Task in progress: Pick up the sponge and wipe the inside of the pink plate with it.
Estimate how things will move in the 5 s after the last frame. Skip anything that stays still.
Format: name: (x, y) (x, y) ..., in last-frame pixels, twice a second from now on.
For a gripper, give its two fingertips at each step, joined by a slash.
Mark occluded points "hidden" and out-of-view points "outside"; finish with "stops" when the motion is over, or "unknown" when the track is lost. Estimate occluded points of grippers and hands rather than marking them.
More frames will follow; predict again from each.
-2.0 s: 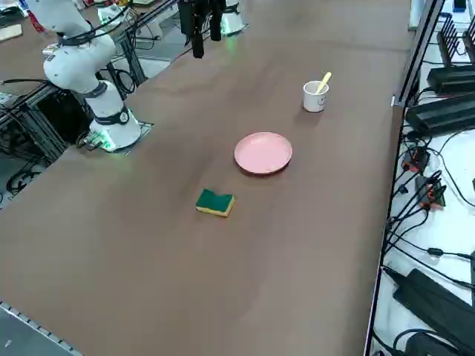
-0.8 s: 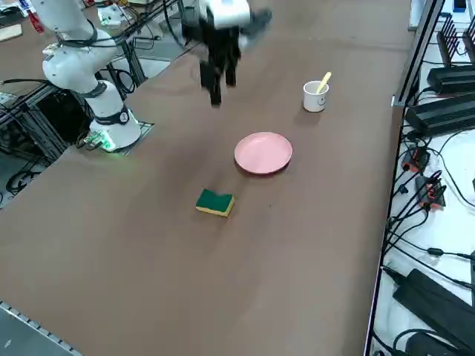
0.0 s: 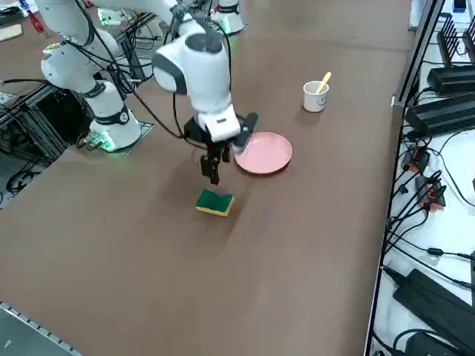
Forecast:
green and yellow sponge: (215, 202) (215, 202) (215, 202) (215, 202) (215, 203) (223, 191) (238, 168) (253, 144) (257, 143) (253, 148) (251, 154)
gripper: (215, 183)/(227, 162) (212, 200)/(223, 180) (210, 208)/(221, 188) (209, 210)/(219, 192) (210, 208)/(216, 198) (216, 200)/(217, 198) (236, 164)/(237, 162) (251, 145)/(252, 144) (258, 142)/(259, 141) (251, 150)/(252, 149) (247, 157)/(248, 155)

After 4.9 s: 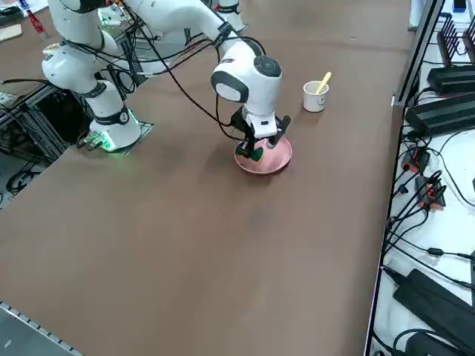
green and yellow sponge: (249, 153) (255, 156) (260, 159) (266, 162) (268, 155) (271, 149) (266, 148) (254, 152) (252, 155) (260, 158) (264, 156)
gripper: (248, 155)/(249, 154) (248, 161)/(249, 160) (255, 164)/(256, 163) (264, 165)/(265, 163) (272, 156)/(273, 155) (272, 149)/(274, 148) (265, 146)/(266, 145) (249, 151)/(250, 151) (243, 161)/(244, 160) (253, 165)/(254, 164) (270, 156)/(271, 155)

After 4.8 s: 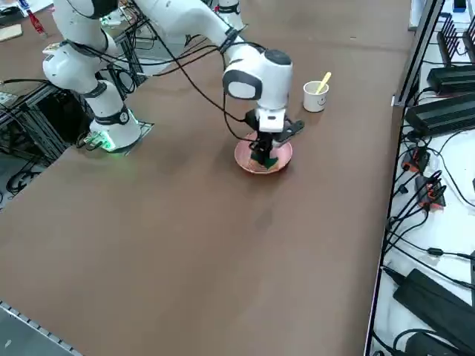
green and yellow sponge: (264, 159) (264, 153) (264, 146) (258, 146) (252, 150) (248, 155) (245, 153) (239, 155) (220, 173) (200, 192) (189, 202)
gripper: (263, 162)/(264, 161) (272, 151)/(273, 150) (263, 144)/(265, 143) (256, 146)/(257, 146) (244, 152)/(245, 152) (241, 156)/(242, 156) (245, 157)/(247, 156) (236, 154)/(238, 153) (211, 174)/(212, 173) (192, 199)/(193, 197) (186, 206)/(190, 201)

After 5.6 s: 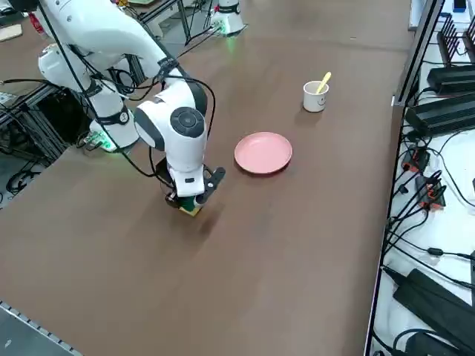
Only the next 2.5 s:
gripper: (178, 205)/(187, 194) (177, 202)/(194, 181) (197, 168)/(214, 145) (226, 111)/(243, 88) (239, 61)/(254, 40) (228, 51)/(244, 33)

